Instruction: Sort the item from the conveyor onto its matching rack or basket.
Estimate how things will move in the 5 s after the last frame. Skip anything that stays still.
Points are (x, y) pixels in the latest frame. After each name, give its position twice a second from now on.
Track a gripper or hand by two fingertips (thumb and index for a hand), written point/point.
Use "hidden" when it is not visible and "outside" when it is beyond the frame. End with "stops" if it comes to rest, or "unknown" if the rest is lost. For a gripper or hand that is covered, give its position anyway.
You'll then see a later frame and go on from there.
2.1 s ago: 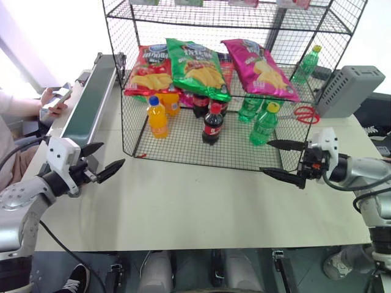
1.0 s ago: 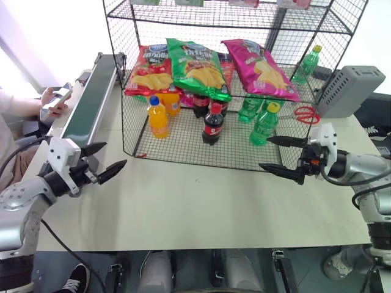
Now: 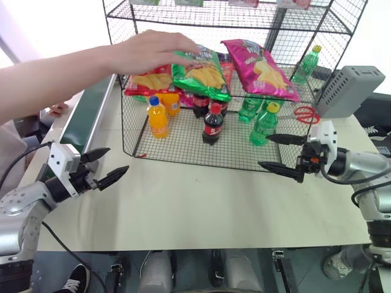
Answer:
pink chip bag: (260, 70) (264, 73) (280, 90) (264, 79) (149, 11) (74, 36) (100, 63) (98, 69) (92, 83) (84, 101) (70, 123)
left gripper: (111, 148)/(129, 165) (111, 148)/(130, 166) (111, 149)/(130, 167) (111, 149)/(130, 166) (111, 148)/(131, 166) (111, 149)/(130, 166) (109, 148)/(129, 166) (97, 153)/(119, 170) (67, 163)/(93, 182) (36, 176)/(62, 201) (21, 178)/(44, 204)
right gripper: (265, 137)/(257, 162) (264, 138)/(257, 164) (263, 139)/(255, 165) (262, 138)/(255, 165) (261, 137)/(254, 163) (260, 136)/(252, 162) (253, 137)/(247, 164) (234, 143)/(230, 171) (218, 144)/(218, 172) (205, 142)/(204, 175) (205, 150)/(204, 182)
hand on the right: (193, 62)/(201, 53) (236, 51)/(248, 44) (244, 85)/(259, 74) (246, 81)/(252, 84) outside (69, 22)/(71, 14) (115, 65)/(115, 56) (105, 74)/(108, 63) (45, 76)/(57, 65) outside outside

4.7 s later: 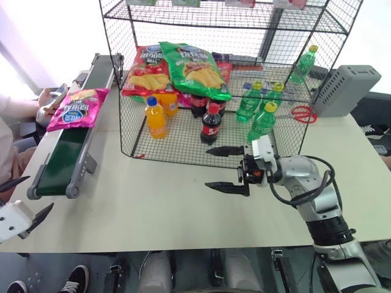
pink chip bag: (78, 109) (65, 132) (54, 162) (55, 168) (51, 145) (92, 145) (121, 126) (140, 121) (146, 124) (169, 113) (219, 78)
left gripper: (31, 176)/(54, 203) (14, 179)/(37, 204) (26, 178)/(46, 204) (39, 181)/(44, 191) (33, 162)/(35, 165) (74, 153)/(79, 156) (99, 140)/(103, 142) (114, 136)/(118, 138) (119, 138)/(124, 140) (125, 140)/(131, 145) (133, 137)/(135, 141)
right gripper: (205, 151)/(205, 184) (205, 148)/(203, 180) (206, 148)/(205, 179) (206, 146)/(205, 178) (206, 145)/(205, 177) (206, 144)/(205, 174) (204, 144)/(203, 169) (197, 148)/(194, 165) (197, 155)/(195, 162) (210, 148)/(208, 151) (242, 122)/(240, 125)

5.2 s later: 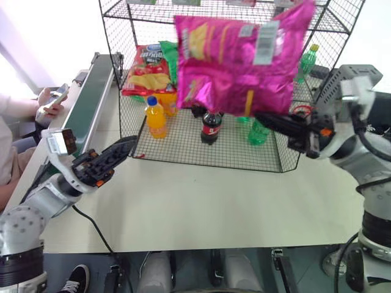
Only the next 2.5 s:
pink chip bag: (239, 64) (275, 49) (266, 71) (259, 75) (261, 72) (261, 71)
left gripper: (136, 136)/(137, 140) (149, 133)/(152, 145) (153, 133)/(157, 145) (156, 136)/(162, 150) (157, 137)/(164, 152) (159, 138)/(167, 154)
right gripper: (255, 111)/(253, 114) (286, 94)/(285, 97) (305, 86)/(303, 91) (298, 78)/(292, 94) (303, 67)/(290, 98) (306, 63)/(291, 100)

